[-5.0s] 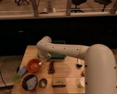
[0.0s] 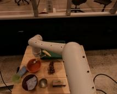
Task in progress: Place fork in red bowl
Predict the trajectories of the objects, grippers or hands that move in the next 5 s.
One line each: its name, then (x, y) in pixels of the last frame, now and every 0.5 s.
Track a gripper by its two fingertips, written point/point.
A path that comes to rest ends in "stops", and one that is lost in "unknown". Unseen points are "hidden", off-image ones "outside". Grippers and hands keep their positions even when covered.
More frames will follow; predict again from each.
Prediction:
silver metal fork: (38, 59) (38, 59) (38, 59) (37, 59) (37, 59) (37, 60) (38, 62) (38, 64) stops
robot's right gripper: (37, 62)/(36, 59) (37, 62)/(36, 59) (37, 62)/(36, 59) (37, 61)/(35, 59) (37, 61)/(35, 59) (37, 62)/(35, 58) (38, 64)/(33, 56) (38, 64)/(33, 56) (37, 64)/(32, 56) stops

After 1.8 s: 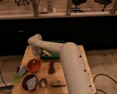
silver metal fork: (37, 59) (37, 59) (38, 61) (38, 63) stops
robot's right gripper: (37, 61)/(35, 59) (36, 61)/(35, 59) (38, 63)/(34, 57) (38, 64)/(33, 56) (37, 64)/(32, 56) stops

